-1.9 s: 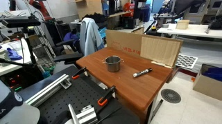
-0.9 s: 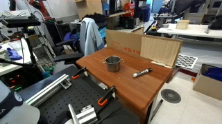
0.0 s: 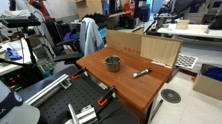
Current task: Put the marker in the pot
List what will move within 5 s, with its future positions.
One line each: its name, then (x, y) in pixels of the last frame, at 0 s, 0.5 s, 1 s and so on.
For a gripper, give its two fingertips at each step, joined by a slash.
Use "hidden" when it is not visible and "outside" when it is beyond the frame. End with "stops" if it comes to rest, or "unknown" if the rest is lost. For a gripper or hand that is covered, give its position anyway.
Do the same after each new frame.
gripper: (137, 18)/(113, 15) (137, 18)/(113, 15) (137, 18)/(113, 15) (137, 18)/(113, 15) (137, 18)/(113, 15) (137, 18)/(113, 15) (137, 18)/(113, 15) (137, 18)/(113, 15) (135, 20)/(113, 16) (133, 42)/(116, 34) (140, 58)/(128, 48)

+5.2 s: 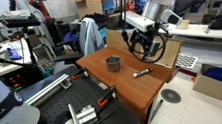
black and white marker: (143, 73) (143, 73) (143, 73) (143, 73) (143, 73) (144, 72) (141, 68) (132, 62) (124, 55) (118, 53) (114, 53)
gripper: (143, 62)/(132, 52) (148, 69)/(139, 59) (153, 74)/(144, 65) (152, 76)/(143, 68) (151, 75)/(146, 70) (151, 74)/(148, 72) (151, 68)/(148, 66) (145, 62)/(141, 60) (131, 52)/(128, 51) (123, 46)/(120, 44) (120, 48)/(117, 46)

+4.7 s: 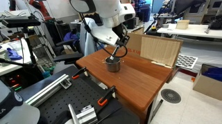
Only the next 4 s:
black and white marker: (115, 52) (114, 54) (113, 55) (112, 57) (112, 56) (113, 56) (116, 61) (114, 60) (113, 60)
gripper: (121, 46)/(118, 45) (119, 48)/(116, 47) (119, 50)/(116, 49) (118, 52)/(115, 51) (115, 50)/(113, 48) (119, 51)/(114, 48) (123, 51)/(113, 47) (125, 51)/(114, 45) (125, 49)/(113, 43)

